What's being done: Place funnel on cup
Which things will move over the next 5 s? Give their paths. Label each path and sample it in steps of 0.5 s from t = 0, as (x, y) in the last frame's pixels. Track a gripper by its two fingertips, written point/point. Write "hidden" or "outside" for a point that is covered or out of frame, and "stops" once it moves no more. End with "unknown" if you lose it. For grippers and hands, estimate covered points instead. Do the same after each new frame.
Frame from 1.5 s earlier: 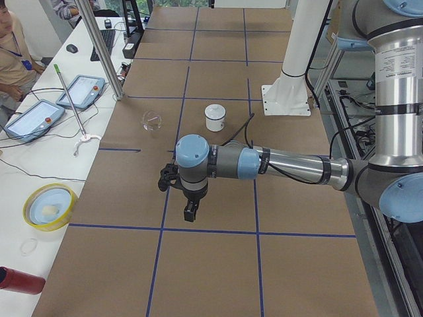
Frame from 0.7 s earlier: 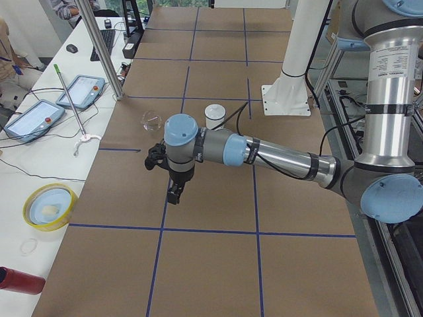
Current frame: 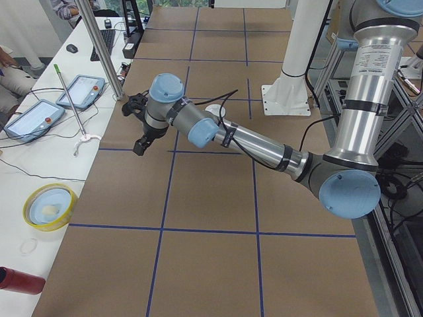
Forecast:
white round lid: (215, 111) (215, 111) (215, 111) (215, 111) (215, 111) (215, 111) (214, 112) (213, 113) (213, 132) (217, 137) (220, 142)
robot's left gripper: (142, 154)/(157, 138) (177, 135)/(185, 120) (205, 112)/(207, 98) (214, 112)/(214, 100) (216, 112)/(215, 102) (216, 111)/(216, 105) (214, 106)/(214, 101) (213, 114)/(215, 109) (214, 133)/(216, 128) (220, 140)/(221, 135) (220, 141)/(222, 136)

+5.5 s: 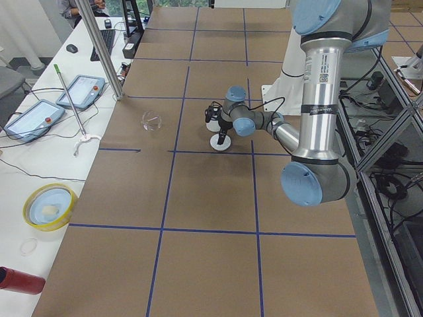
clear funnel: (151, 121) (151, 121) (151, 121) (151, 121) (151, 121) (150, 118) (149, 115) (167, 102) (186, 88) (198, 87) (204, 97)
robot's left gripper: (219, 143)/(222, 134) (202, 135)/(205, 120) (183, 116)/(178, 99) (162, 110)/(155, 96) (154, 116)/(147, 104) (150, 117)/(145, 109) (145, 108)/(145, 108) (152, 79)/(152, 78) (177, 68)/(177, 68) (204, 88)/(203, 88) (210, 101)/(210, 100)

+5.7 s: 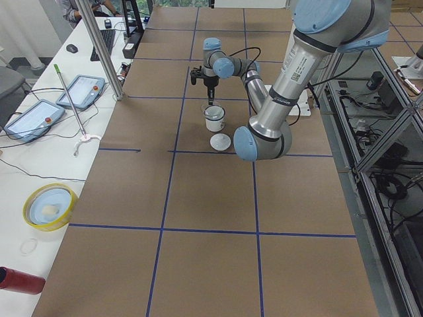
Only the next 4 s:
robot's left gripper: (211, 105)/(211, 105) (211, 107)/(211, 103) (202, 107)/(205, 96) (176, 146)/(188, 133) (185, 209)/(195, 189) (202, 235)/(210, 211) (205, 239)/(212, 215) stops

